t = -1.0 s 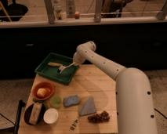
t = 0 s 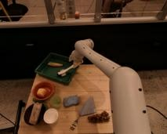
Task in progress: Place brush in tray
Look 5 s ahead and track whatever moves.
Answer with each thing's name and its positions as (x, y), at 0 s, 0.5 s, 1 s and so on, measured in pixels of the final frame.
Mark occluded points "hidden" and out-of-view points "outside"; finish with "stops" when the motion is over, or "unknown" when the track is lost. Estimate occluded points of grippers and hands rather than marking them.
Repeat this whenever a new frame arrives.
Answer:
white dish brush: (65, 71) (65, 69) (64, 67) stops

